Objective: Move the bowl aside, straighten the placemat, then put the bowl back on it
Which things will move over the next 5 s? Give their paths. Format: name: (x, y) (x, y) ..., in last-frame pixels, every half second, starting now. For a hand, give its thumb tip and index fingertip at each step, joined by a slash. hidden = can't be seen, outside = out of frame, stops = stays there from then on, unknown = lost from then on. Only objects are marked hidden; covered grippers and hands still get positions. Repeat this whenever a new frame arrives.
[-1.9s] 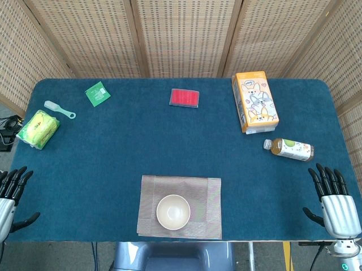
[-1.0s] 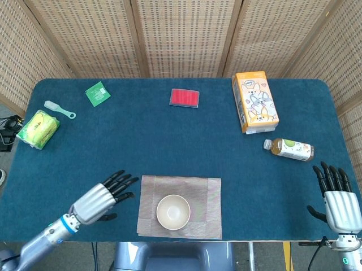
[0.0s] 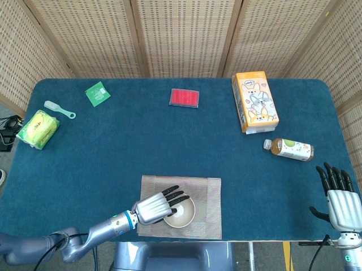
cream bowl: (179, 211) (179, 192) (128, 141) (105, 135) (101, 138) stops
left robot hand: (163, 219)/(176, 211) (162, 201)/(174, 192) (117, 157)/(122, 149) (100, 155)/(104, 140) (110, 169)/(122, 145) (127, 227)/(139, 215) (130, 233)/(140, 225) (136, 233)/(145, 225) (140, 231)/(150, 224) (141, 229)/(151, 223) (146, 228)/(152, 224)
right robot hand: (310, 207)/(317, 167) (310, 208)/(317, 167) (307, 209)/(312, 168) (304, 210)/(308, 169) (304, 210)/(308, 169) (305, 209)/(310, 168) stops

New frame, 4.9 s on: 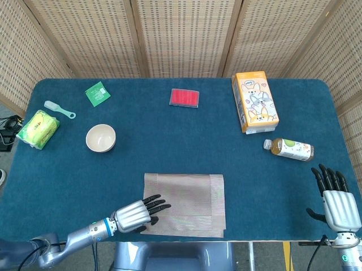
taupe woven placemat: (184, 205) (185, 203) (185, 201) (181, 191) (178, 172) (177, 169) (178, 169) (178, 169) (178, 169) (177, 168) (174, 164)
left robot hand: (145, 228)/(152, 224) (147, 226)/(152, 223) (153, 211)/(157, 207) (154, 158)/(158, 153) (141, 125)/(143, 120) (124, 126)/(123, 101) (85, 149)/(78, 107) (62, 174)/(55, 132) (54, 185)/(47, 143) (55, 185)/(48, 143) (56, 185)/(51, 143)
right robot hand: (307, 209)/(312, 168) (307, 209)/(312, 168) (306, 209)/(310, 168) (306, 209)/(311, 168) (308, 209)/(312, 168) (294, 209)/(289, 170) (266, 209)/(247, 176) (228, 215)/(212, 196) (207, 216)/(192, 202) (202, 213)/(186, 199) (199, 208)/(186, 197)

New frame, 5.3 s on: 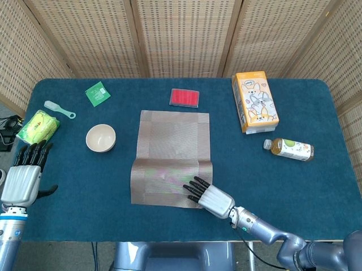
taupe woven placemat: (173, 160) (175, 162) (183, 172) (196, 169) (207, 159) (212, 154) stops
left robot hand: (57, 186)/(53, 143) (58, 187)/(55, 145) (60, 187)/(58, 145) (62, 188)/(61, 146) (64, 188)/(63, 146) (76, 185)/(79, 145) (106, 182)/(118, 148) (136, 181)/(155, 156) (150, 179)/(169, 158) (152, 175)/(171, 155) (149, 173)/(167, 154)
right robot hand: (196, 204)/(188, 197) (197, 205)/(193, 200) (214, 210)/(210, 206) (230, 180)/(223, 174) (240, 142)/(231, 133) (260, 147)/(251, 125) (278, 185)/(273, 148) (278, 204)/(277, 166) (279, 204)/(279, 167) (280, 203)/(282, 165) (281, 203)/(283, 165)

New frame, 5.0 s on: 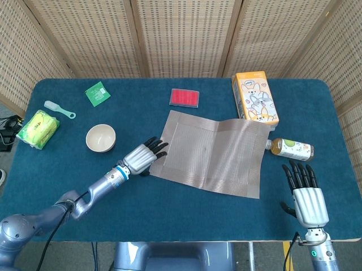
taupe woven placemat: (212, 154) (212, 154) (212, 154) (213, 154) (212, 155) (205, 160) (189, 170) (168, 180) (158, 187) (157, 188) (154, 190)
left robot hand: (149, 173)/(167, 154) (150, 172)/(168, 156) (153, 171)/(170, 158) (159, 170)/(172, 159) (164, 167)/(169, 164) (159, 170)/(163, 168) (144, 182)/(148, 180) (127, 194)/(132, 189) (118, 203)/(122, 198) (108, 195)/(117, 178) (94, 183)/(110, 146)

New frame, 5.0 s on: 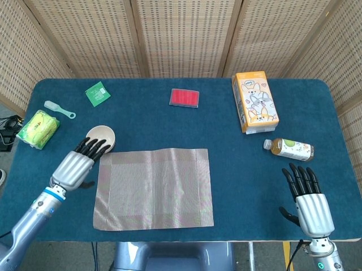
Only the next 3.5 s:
cream bowl: (100, 139) (100, 139) (101, 137) (121, 142) (153, 184) (163, 198) (160, 203) (160, 203)
left robot hand: (94, 183)/(110, 146) (92, 160)/(99, 133) (100, 153)/(101, 147) (118, 160)/(118, 155) (142, 198)/(148, 192) (154, 209)/(162, 202) (144, 208)/(173, 184) (93, 178)/(102, 139)
right robot hand: (279, 208)/(283, 169) (279, 207)/(281, 168) (279, 206)/(282, 168) (279, 207)/(282, 168) (282, 206)/(285, 167) (283, 205)/(287, 167) (283, 206)/(287, 167) (287, 204)/(292, 165)

